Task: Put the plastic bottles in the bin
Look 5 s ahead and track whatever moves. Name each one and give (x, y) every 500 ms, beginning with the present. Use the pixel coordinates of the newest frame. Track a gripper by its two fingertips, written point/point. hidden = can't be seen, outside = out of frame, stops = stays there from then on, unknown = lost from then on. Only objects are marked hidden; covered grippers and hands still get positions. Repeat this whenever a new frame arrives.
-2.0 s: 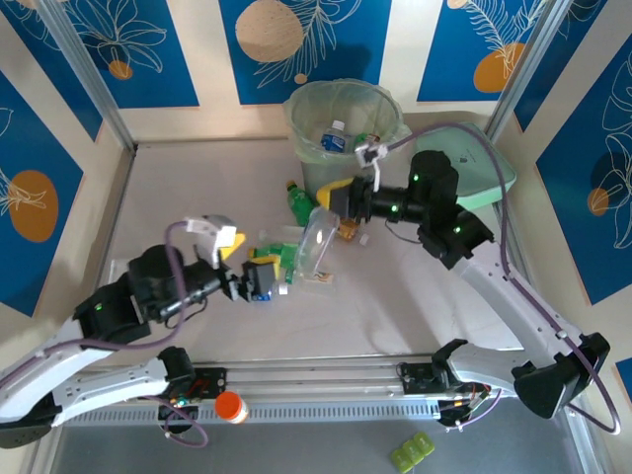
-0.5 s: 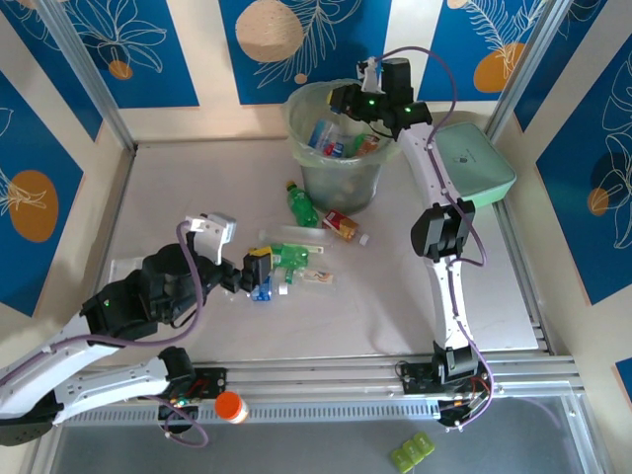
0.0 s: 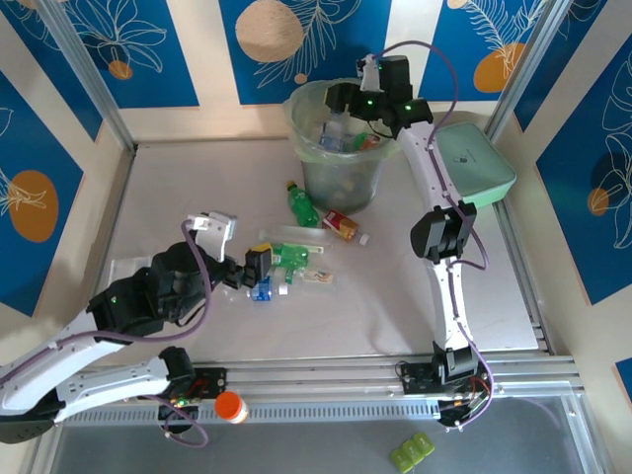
clear bottle with blue cap: (336, 131) (343, 141) (345, 142) stops
blue-label bottle with white cap: (254, 288) (254, 288) (254, 288) (254, 288) (254, 288) (254, 288) (253, 290) (251, 284) (242, 255) (264, 245) (261, 246)
robot's left gripper: (226, 229)/(266, 244) (202, 239)/(243, 250) (194, 250)/(237, 256) (186, 273)/(222, 254) (204, 308)/(222, 271) (224, 298)/(238, 263) (233, 305)/(245, 277) (230, 294)/(239, 275) (223, 243)/(237, 230) (256, 216)/(266, 217) (258, 216)/(265, 222)
robot's right gripper: (327, 98)/(343, 103) (346, 71)/(360, 72) (338, 124)/(342, 125) (344, 114)/(355, 114) (357, 179)/(375, 176) (376, 231)/(393, 226) (373, 239)/(390, 235) (369, 235)/(385, 231) (349, 232)/(367, 225) (289, 246)/(306, 231) (258, 256)/(268, 245)

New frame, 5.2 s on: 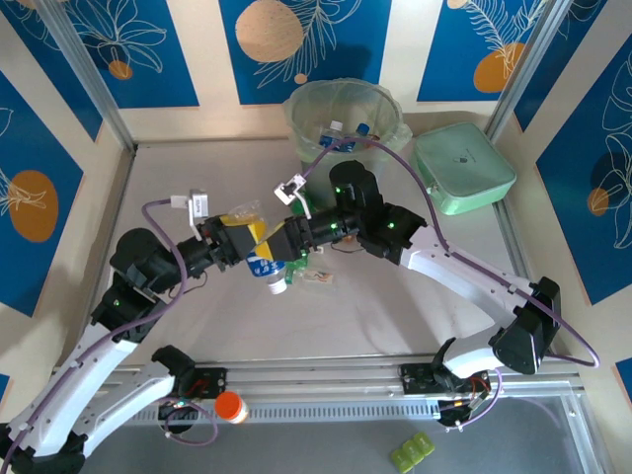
blue-label bottle with white cap: (260, 247) (262, 250) (321, 166) (324, 149) (323, 137) (322, 128) (324, 131) (325, 133) stops
robot's left gripper: (256, 217)/(263, 222) (247, 213)/(258, 222) (207, 214)/(231, 226) (212, 228)/(245, 235) (217, 228)/(250, 235) (216, 228)/(249, 235) (216, 228)/(249, 236) (216, 229)/(249, 237) (215, 229)/(249, 237) (216, 229)/(250, 237) (206, 228)/(240, 235)
robot's right gripper: (257, 251)/(262, 243) (259, 251)/(262, 247) (313, 172)/(322, 170) (346, 84)/(358, 88) (331, 97)/(343, 103) (312, 127)/(326, 129) (311, 141)/(332, 141) (322, 125)/(344, 126) (316, 118)/(332, 120) (314, 132)/(327, 132) (324, 102)/(347, 101)

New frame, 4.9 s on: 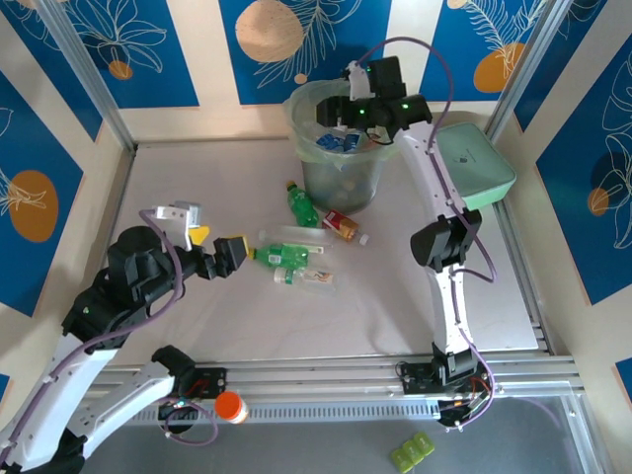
clear bottle with green neck band: (305, 278) (305, 278) (305, 278) (304, 278) (301, 282) (303, 282) (302, 281) (304, 286) (302, 281) (319, 227) (351, 149)
robot's left gripper: (210, 228)/(244, 235) (191, 237)/(226, 228) (199, 270)/(233, 256) (208, 270)/(243, 263) (209, 261)/(245, 259) (204, 261)/(240, 260) (201, 261)/(237, 260) (202, 262)/(238, 260) (200, 262)/(236, 260) (205, 237)/(238, 240) (235, 223)/(268, 227)
robot's right gripper: (319, 116)/(341, 115) (306, 146)/(331, 137) (306, 262)/(324, 245) (308, 289)/(329, 269) (306, 299)/(324, 276) (309, 301)/(329, 275) (308, 298)/(325, 274) (308, 303)/(320, 282) (310, 301)/(319, 284) (311, 260)/(323, 246) (358, 135)/(375, 132)

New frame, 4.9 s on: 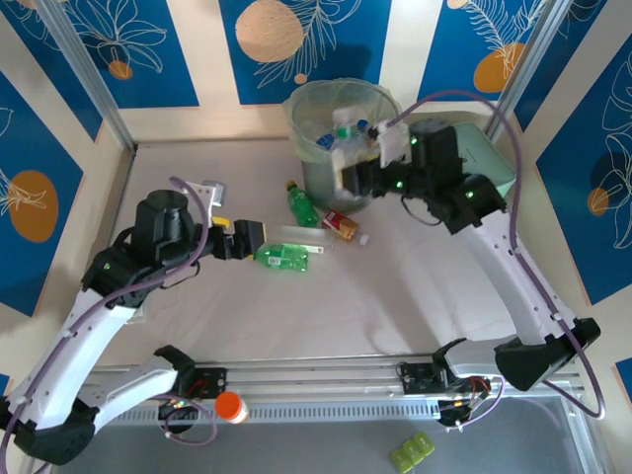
clear bottle with green neck band: (351, 156) (351, 129) (351, 102) (351, 108) (350, 114) stops
robot's left gripper: (229, 222)/(262, 226) (243, 225)/(275, 229) (247, 232)/(279, 235) (247, 234)/(279, 237) (245, 235)/(277, 238) (241, 234)/(273, 237) (229, 231)/(262, 235) (217, 240)/(251, 240) (220, 255)/(255, 244) (196, 260)/(224, 235) (194, 263)/(220, 237)
robot's right gripper: (342, 173)/(358, 166) (359, 102)/(377, 102) (347, 116)/(365, 111) (350, 118)/(368, 111) (346, 121)/(369, 112) (345, 127)/(371, 116) (340, 103)/(369, 95) (335, 153)/(357, 147) (323, 232)/(342, 221) (277, 258)/(294, 239) (272, 268)/(285, 246)

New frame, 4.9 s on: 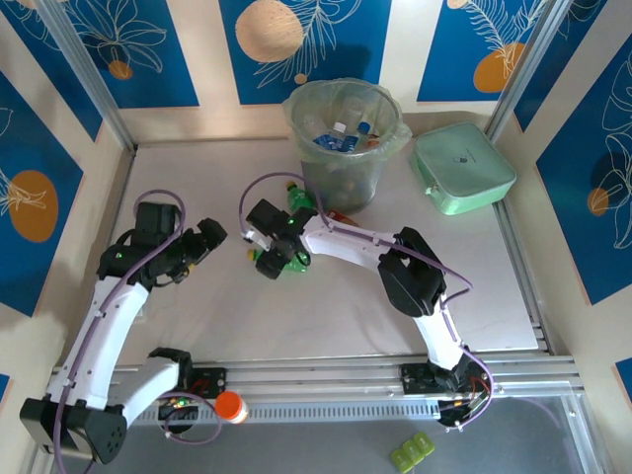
green bottle with yellow cap: (279, 259) (276, 264) (275, 265) (280, 271) (286, 248) (312, 202) (343, 152) (367, 112) (363, 116) (359, 120) (364, 125)
robot's left gripper: (193, 262)/(219, 236) (196, 263)/(222, 238) (200, 257)/(225, 230) (200, 257)/(224, 230) (195, 257)/(219, 229) (216, 241)/(239, 217) (225, 235)/(247, 214) (225, 234)/(247, 214) (221, 235)/(245, 216) (215, 235)/(241, 216) (214, 235)/(240, 216)
robot's right gripper: (271, 267)/(284, 246) (274, 272)/(286, 250) (278, 276)/(289, 256) (283, 282)/(293, 265) (285, 271)/(297, 253) (322, 142)/(342, 135) (349, 105)/(369, 103) (356, 122)/(376, 122) (352, 119)/(378, 119) (349, 101)/(365, 100) (340, 121)/(350, 120)

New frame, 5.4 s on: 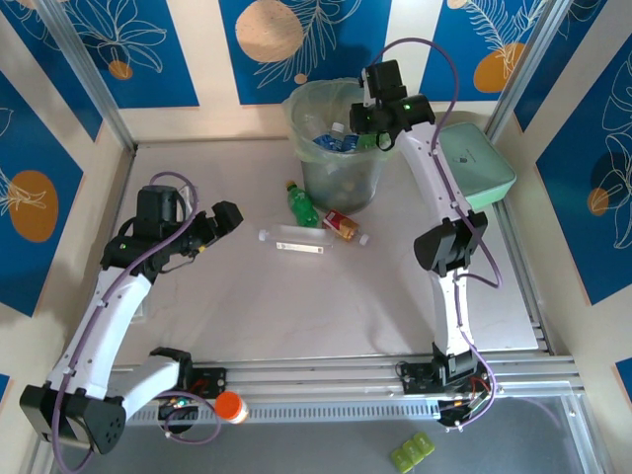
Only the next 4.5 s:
robot's left gripper: (214, 235)/(240, 217) (213, 237)/(240, 219) (211, 237)/(239, 220) (218, 241)/(245, 218) (233, 253)/(254, 224) (263, 238)/(281, 210) (268, 245)/(286, 217) (272, 250)/(288, 227) (275, 246)/(287, 231) (272, 235)/(287, 222)
robot's right gripper: (358, 121)/(368, 120) (366, 109)/(375, 109) (360, 119)/(370, 118) (371, 129)/(385, 129) (379, 199)/(393, 200) (396, 216)/(409, 217) (405, 219)/(418, 219) (404, 221)/(417, 222) (402, 223)/(415, 223) (375, 236)/(392, 233)

